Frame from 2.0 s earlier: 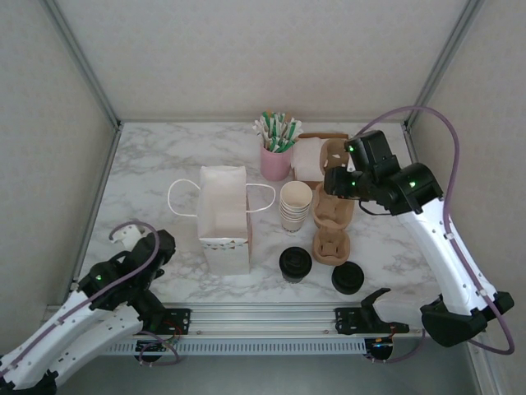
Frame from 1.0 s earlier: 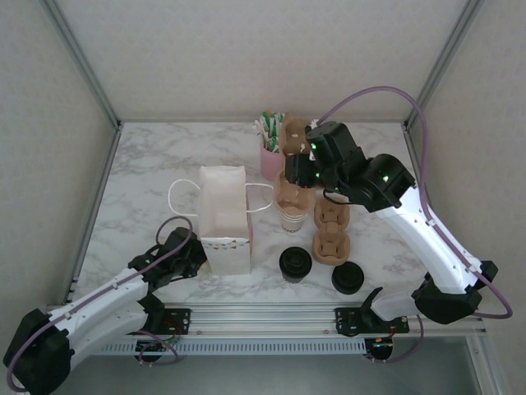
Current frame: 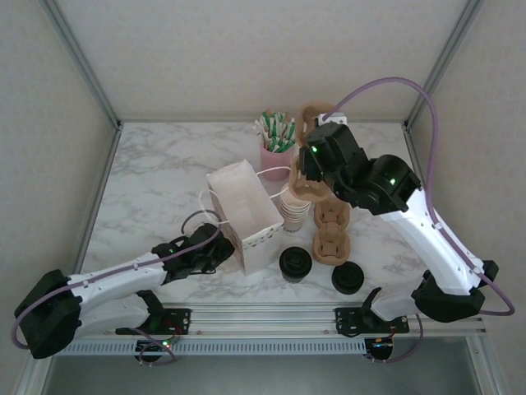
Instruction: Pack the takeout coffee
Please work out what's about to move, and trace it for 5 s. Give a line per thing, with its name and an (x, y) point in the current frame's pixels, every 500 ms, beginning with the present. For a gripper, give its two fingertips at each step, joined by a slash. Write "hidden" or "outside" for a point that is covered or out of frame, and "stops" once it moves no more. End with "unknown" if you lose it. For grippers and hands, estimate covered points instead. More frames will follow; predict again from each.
brown pulp cup carrier: (314, 152) (335, 146) (281, 144) (237, 160) (236, 173) (240, 181) (242, 185) (242, 186) (242, 187) (242, 190) (242, 195)
robot's left gripper: (222, 254)/(230, 248) (190, 240)/(201, 233) (146, 196)/(162, 191) (161, 160)/(175, 156) (182, 157)/(196, 154) (195, 162)/(208, 161) (204, 171)/(216, 170) (205, 175)/(217, 175) stops
robot's right gripper: (308, 152)/(324, 152) (327, 146)/(343, 145) (278, 146)/(293, 143) (232, 161)/(246, 156) (229, 178)/(242, 173) (232, 186)/(245, 181) (236, 188)/(249, 182) (236, 188)/(249, 183) (237, 189)/(249, 183) (237, 191)/(249, 185) (237, 198)/(249, 192)

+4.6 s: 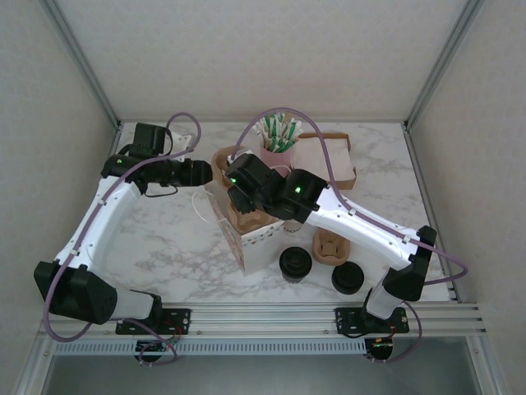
brown pulp cup carrier: (242, 191) (242, 196) (242, 201) (243, 206) (244, 211) (245, 216) (245, 218) (245, 220) hidden hidden hidden
robot's left gripper: (204, 177)/(216, 177) (203, 175)/(218, 174) (189, 170)/(212, 170) (178, 163)/(204, 162) (177, 164)/(204, 164) (176, 166)/(203, 165) (173, 168)/(200, 167) (161, 167)/(190, 164) (157, 173)/(185, 166) (155, 177)/(181, 168) (151, 182)/(177, 172)
robot's right gripper: (237, 192)/(249, 187) (237, 200)/(248, 194) (239, 206)/(250, 200) (239, 208)/(249, 201) (240, 214)/(250, 207) (240, 220)/(250, 213) (241, 223)/(251, 217) (242, 227)/(251, 221) (243, 233)/(252, 227) (245, 238)/(254, 232) (245, 239)/(255, 233)

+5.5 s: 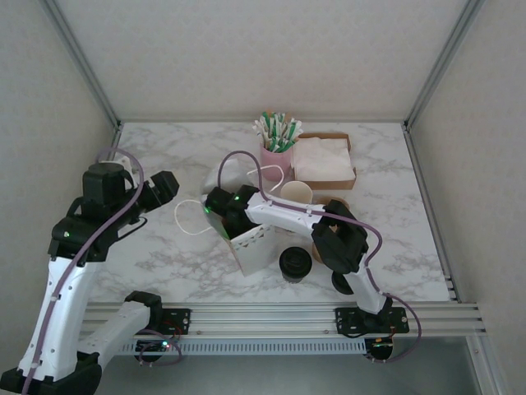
robot's left gripper: (147, 191)/(173, 179) (142, 199)/(167, 186) (143, 203)/(167, 189) (166, 194)/(186, 183) (173, 192)/(193, 182) (163, 196)/(182, 182) (148, 210)/(167, 196) (139, 219)/(158, 204) stops
robot's right gripper: (241, 239)/(256, 230) (232, 221)/(253, 213) (233, 195)/(257, 188) (251, 188)/(275, 181) (307, 207)/(333, 201) (321, 232)/(346, 224) (305, 257)/(320, 231) (302, 277)/(307, 245) (296, 279)/(300, 250) (294, 276)/(298, 249) (292, 273)/(297, 248)

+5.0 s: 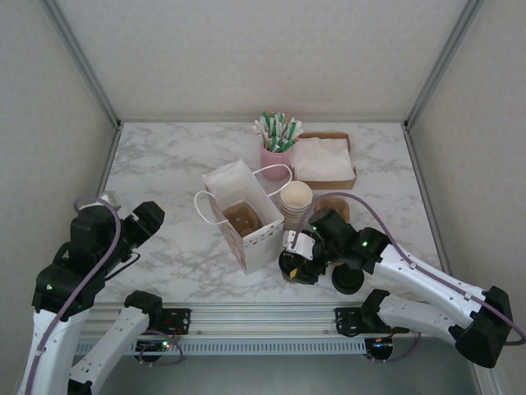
black lidded coffee cup: (295, 264) (295, 264) (295, 264) (295, 264) (294, 264) (293, 264) (298, 265) (301, 258) (307, 257) (290, 227) (273, 197)
robot's left gripper: (137, 223)/(157, 207) (138, 223)/(157, 207) (138, 223)/(157, 207) (138, 223)/(157, 207) (138, 223)/(157, 207) (138, 222)/(157, 207) (134, 218)/(153, 201) (136, 208)/(157, 193) (143, 185)/(165, 170) (152, 172)/(170, 158) (184, 184)/(202, 172)
robot's right gripper: (292, 273)/(297, 248) (292, 272)/(296, 246) (293, 274)/(297, 245) (293, 274)/(298, 247) (293, 274)/(297, 249) (293, 272)/(296, 250) (297, 274)/(301, 251) (301, 264)/(310, 243) (317, 269)/(325, 246) (305, 234)/(315, 213) (284, 195)/(298, 179)

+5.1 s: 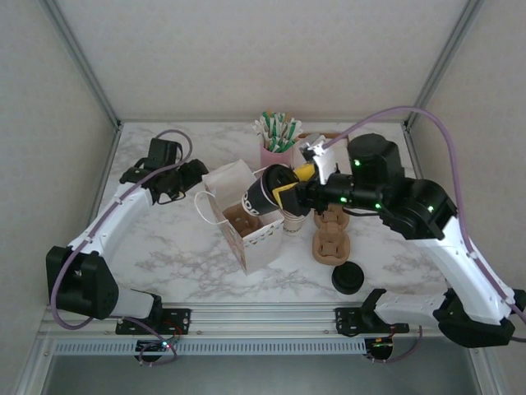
white paper bag with handles: (243, 216) (246, 218) (249, 225) (251, 233) (249, 236) (248, 236) (249, 236) (249, 236) (247, 236) stops
brown pulp cup carrier: (246, 225) (247, 228) (249, 235) (251, 243) stops
black lidded coffee cup: (270, 191) (259, 194) (252, 198) (249, 206) (242, 220) (241, 226) (241, 229) (242, 232) (241, 235) stops
robot's left gripper: (187, 186)/(206, 175) (192, 195)/(211, 184) (194, 205)/(214, 194) (187, 219)/(205, 205) (171, 217)/(192, 204) (175, 207)/(195, 202) (189, 209)/(207, 207) (195, 213)/(209, 212) (186, 212)/(201, 210) (170, 208)/(190, 202) (157, 216)/(175, 207)
robot's right gripper: (277, 192)/(292, 176) (257, 194)/(275, 179) (246, 200)/(264, 184) (242, 206)/(259, 190) (236, 225)/(250, 208) (235, 229)/(246, 210) (236, 232)/(246, 214) (238, 238)/(248, 220) (238, 241)/(248, 223) (236, 242)/(245, 225) (234, 242)/(244, 224)

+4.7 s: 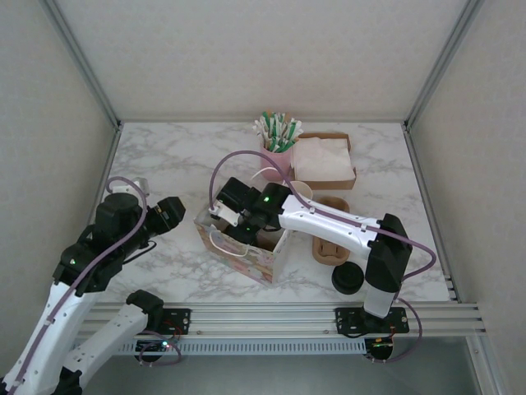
robot's left gripper: (161, 209)/(180, 201) (159, 224)/(176, 214) (166, 235)/(183, 226) (167, 235)/(183, 226) (167, 235)/(183, 226) (167, 235)/(183, 226) (168, 233)/(184, 224) (171, 238)/(184, 229) (189, 253)/(198, 245) (200, 254)/(208, 247) (195, 255)/(204, 248)
robot's right gripper: (234, 242)/(244, 225) (233, 240)/(243, 223) (226, 237)/(236, 220) (227, 238)/(237, 221) (226, 234)/(236, 217) (229, 235)/(240, 218) (230, 236)/(241, 219) (227, 233)/(239, 216) (228, 240)/(240, 224) (229, 240)/(241, 224) (232, 239)/(245, 223)

